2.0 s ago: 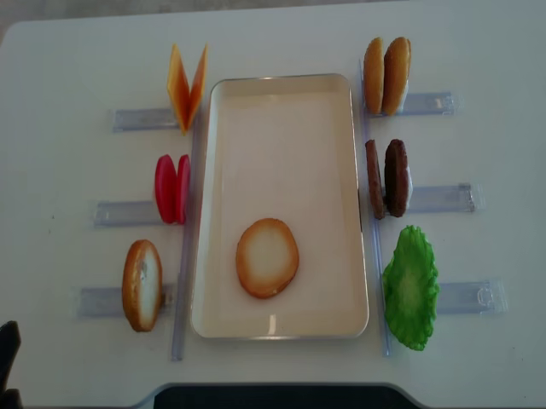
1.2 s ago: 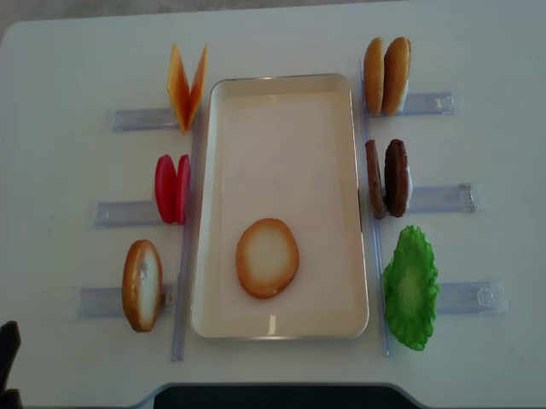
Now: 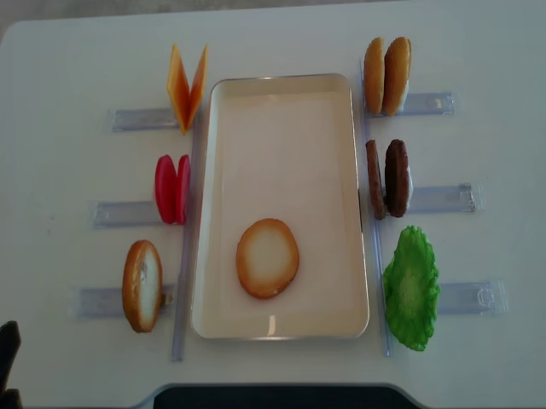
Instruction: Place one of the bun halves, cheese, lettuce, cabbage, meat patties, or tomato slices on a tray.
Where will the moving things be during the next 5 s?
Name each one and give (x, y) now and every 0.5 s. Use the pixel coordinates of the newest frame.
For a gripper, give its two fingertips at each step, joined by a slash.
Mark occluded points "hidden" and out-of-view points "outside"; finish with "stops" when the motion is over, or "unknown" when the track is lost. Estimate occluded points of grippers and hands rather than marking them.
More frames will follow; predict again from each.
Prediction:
green lettuce leaf: (413, 285) (413, 285) (413, 285) (413, 285) (413, 285) (413, 285) (413, 285) (413, 285) (413, 285) (408, 280) (411, 244)
right black gripper: outside outside outside outside (474, 301)/(495, 314) (442, 294)/(463, 303) (412, 282)/(430, 289) (400, 279)/(417, 284) (405, 275)/(422, 281) (413, 267)/(419, 270) (420, 227)/(427, 230)

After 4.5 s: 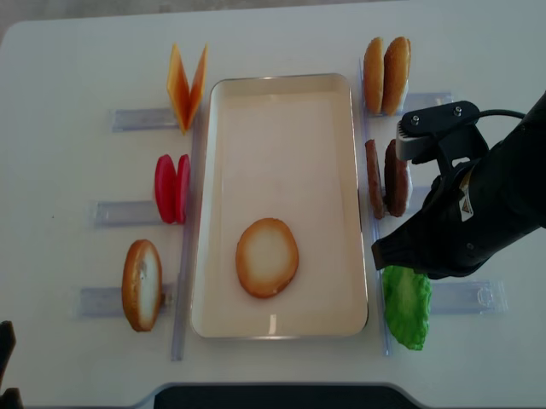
green lettuce leaf: (408, 279) (411, 243) (415, 206) (418, 201) (334, 275) (238, 332) (218, 301) (218, 291) (219, 289) (223, 281) (234, 260)
right black gripper: (413, 267)/(419, 269) (420, 225)/(427, 228) (427, 183)/(435, 187) (427, 177)/(435, 182) (337, 247)/(343, 252) (239, 299)/(244, 304) (221, 266)/(226, 273) (221, 257)/(226, 263) (221, 256)/(226, 262) (222, 252)/(228, 258) (237, 229)/(242, 236)

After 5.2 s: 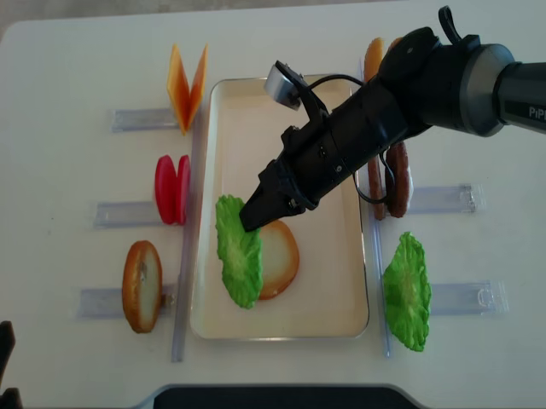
green lettuce leaf: (239, 251) (244, 251) (245, 251) (248, 252) (252, 255) (255, 257) (260, 260) stops
right black gripper: (242, 222)/(247, 228) (246, 222)/(251, 228) (248, 222)/(253, 228) (252, 224)/(258, 231) (257, 227)/(263, 234) (264, 227)/(270, 235) (279, 219)/(285, 228) (365, 180)/(371, 193) (515, 114)/(520, 130) outside outside

